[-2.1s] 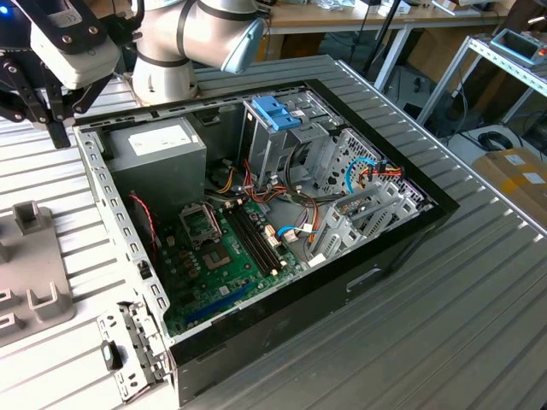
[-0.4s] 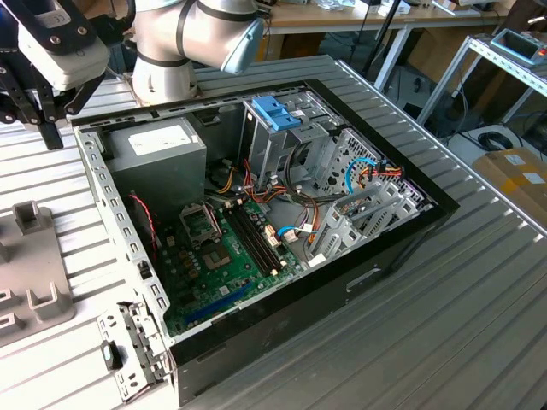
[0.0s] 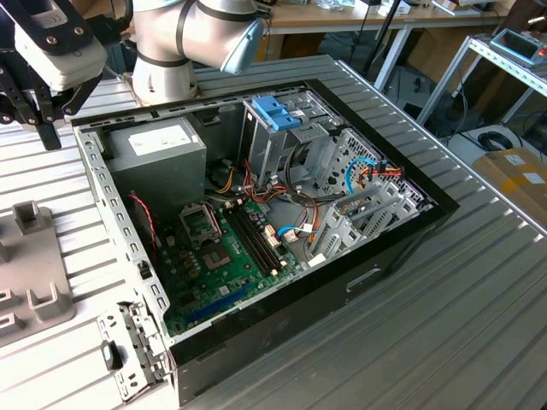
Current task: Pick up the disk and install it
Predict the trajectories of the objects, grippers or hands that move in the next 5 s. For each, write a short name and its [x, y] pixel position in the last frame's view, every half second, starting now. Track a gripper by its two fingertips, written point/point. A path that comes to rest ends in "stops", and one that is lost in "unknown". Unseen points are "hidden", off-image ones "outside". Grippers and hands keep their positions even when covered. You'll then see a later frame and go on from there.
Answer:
gripper: [63, 151]/[63, 151] [61, 151]/[61, 151] [59, 152]/[59, 152] [57, 152]/[57, 152] [55, 152]/[55, 152] [51, 153]/[50, 153] [45, 155]/[45, 155] [43, 155]/[43, 155] [41, 155]/[41, 155] stops

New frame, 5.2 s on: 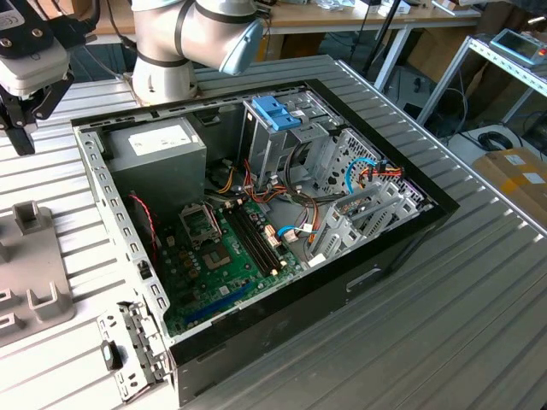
gripper: [37, 156]/[37, 156] [36, 157]/[36, 157] [34, 157]/[34, 157] [33, 157]/[33, 157] [31, 158]/[31, 158] [29, 158]/[29, 158] [27, 158]/[27, 159] [25, 159]/[25, 159] [23, 159]/[23, 159] stops

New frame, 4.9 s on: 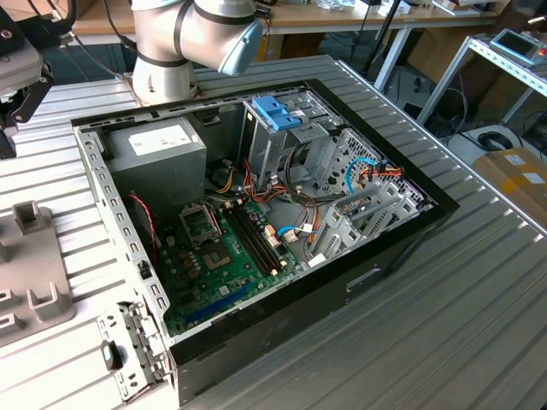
gripper: [19, 160]/[19, 160] [17, 161]/[17, 161] [15, 161]/[15, 161] [13, 162]/[13, 162] [10, 162]/[10, 162] [8, 163]/[8, 163] [6, 163]/[6, 163] [4, 163]/[4, 163] [2, 164]/[2, 164] stops

